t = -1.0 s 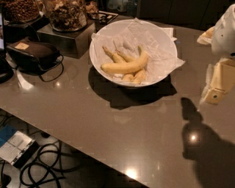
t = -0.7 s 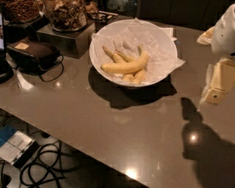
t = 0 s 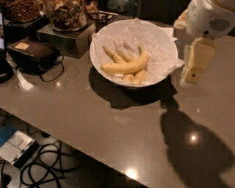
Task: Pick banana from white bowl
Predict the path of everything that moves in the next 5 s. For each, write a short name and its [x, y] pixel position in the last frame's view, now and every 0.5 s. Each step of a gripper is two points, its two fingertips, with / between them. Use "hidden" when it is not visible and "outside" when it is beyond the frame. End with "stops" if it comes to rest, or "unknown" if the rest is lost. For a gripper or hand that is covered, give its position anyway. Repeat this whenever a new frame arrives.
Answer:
robot gripper: [187, 86]/[177, 26] [179, 77]/[167, 18] [176, 74]/[162, 15] [161, 68]/[149, 18] [150, 65]/[141, 31] [146, 65]/[138, 37] [142, 65]/[135, 44] [139, 68]/[132, 47] [137, 70]/[131, 51] [137, 70]/[131, 54] [137, 72]/[130, 57]

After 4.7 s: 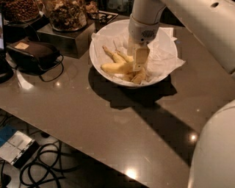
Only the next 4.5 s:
yellow banana: [129, 65] [129, 65] [129, 65] [129, 65] [128, 64] [127, 59] [129, 47] [122, 38] [116, 34] [106, 36]
robot gripper: [137, 70]/[131, 54] [137, 73]/[130, 58] [136, 74]/[131, 61] [135, 75]/[131, 64] [133, 75]/[131, 65] [132, 71]/[131, 60] [133, 60]/[131, 48] [127, 52]/[126, 39] [122, 49]/[121, 35] [112, 50]/[111, 37]

